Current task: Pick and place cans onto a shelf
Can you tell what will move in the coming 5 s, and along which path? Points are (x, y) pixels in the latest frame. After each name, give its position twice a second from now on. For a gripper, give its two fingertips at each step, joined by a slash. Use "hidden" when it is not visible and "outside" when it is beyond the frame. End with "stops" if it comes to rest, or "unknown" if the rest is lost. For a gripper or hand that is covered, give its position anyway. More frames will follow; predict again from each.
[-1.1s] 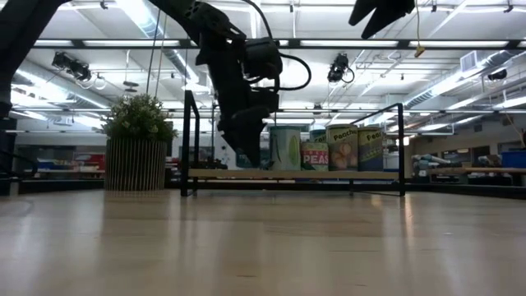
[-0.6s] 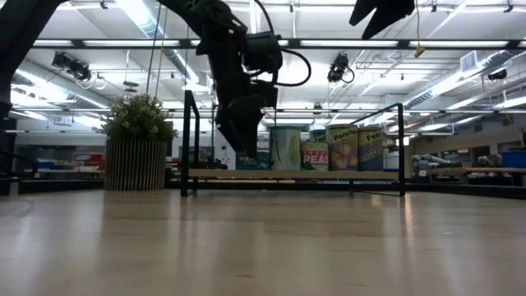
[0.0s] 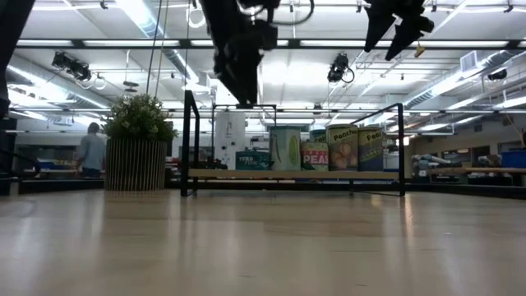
robot's left gripper: (244, 107)/(254, 105) (245, 51)/(256, 34) (210, 32)/(219, 6) (172, 57)/(178, 40) (141, 81)/(145, 72) (134, 95)/(135, 94) (138, 122)/(138, 122) (139, 127)/(139, 127) (139, 126)/(139, 126) (141, 121)/(141, 121) (141, 121)/(141, 121)
robot's right gripper: (365, 53)/(385, 60) (361, 18)/(376, 41) (380, 20)/(388, 57) (405, 35)/(411, 75) (406, 48)/(408, 90) (397, 68)/(397, 110) (396, 71)/(397, 111) (398, 73)/(396, 104) stops

